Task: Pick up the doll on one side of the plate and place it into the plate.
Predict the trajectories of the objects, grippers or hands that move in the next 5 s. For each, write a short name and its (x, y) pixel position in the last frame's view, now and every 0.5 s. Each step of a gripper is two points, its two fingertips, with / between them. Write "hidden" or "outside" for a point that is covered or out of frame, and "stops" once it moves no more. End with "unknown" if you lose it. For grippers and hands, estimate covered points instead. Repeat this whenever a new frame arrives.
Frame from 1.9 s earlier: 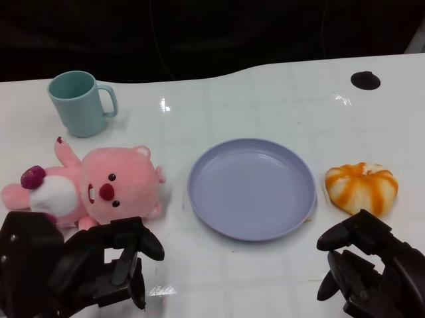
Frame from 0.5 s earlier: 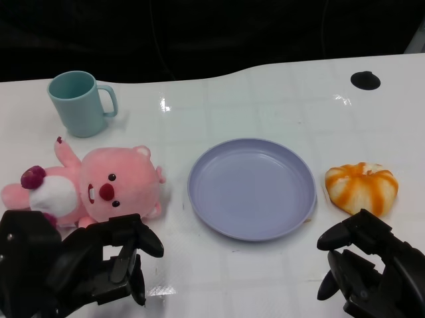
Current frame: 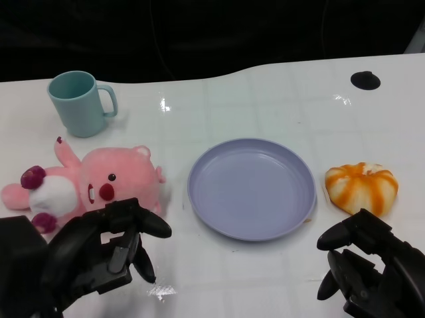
left gripper: (135, 231)/(170, 234) (144, 229)/(160, 192) (144, 232)/(145, 163) (131, 230)/(132, 147) (109, 220)/(113, 135) (86, 215)/(92, 134) (76, 213)/(80, 140) (80, 214)/(87, 152) (76, 205)/(84, 153) (76, 202)/(83, 155) (80, 203)/(82, 156)

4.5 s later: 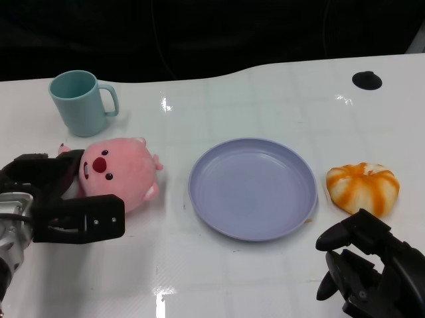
pink plush doll: (90, 182) (90, 183) (91, 184) (92, 185) (102, 166) (112, 147) (165, 148) (221, 151) (251, 160) (260, 161) (252, 175)
left gripper: (76, 202)/(83, 155) (80, 203)/(82, 156) (85, 204)/(82, 157) (90, 205)/(81, 158) (101, 186)/(93, 136) (112, 167)/(105, 114) (161, 167)/(158, 113) (213, 170)/(215, 114) (240, 177)/(246, 124) (245, 174)/(257, 127) (242, 166)/(260, 109)

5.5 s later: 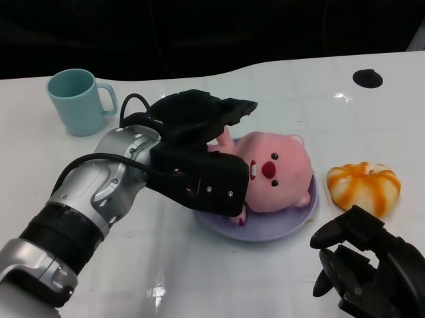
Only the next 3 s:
left gripper: (233, 161)/(257, 104) (216, 173)/(237, 120) (198, 186)/(217, 137) (166, 185)/(192, 170) (139, 202)/(172, 212) (131, 224)/(164, 238) (127, 235)/(158, 248)

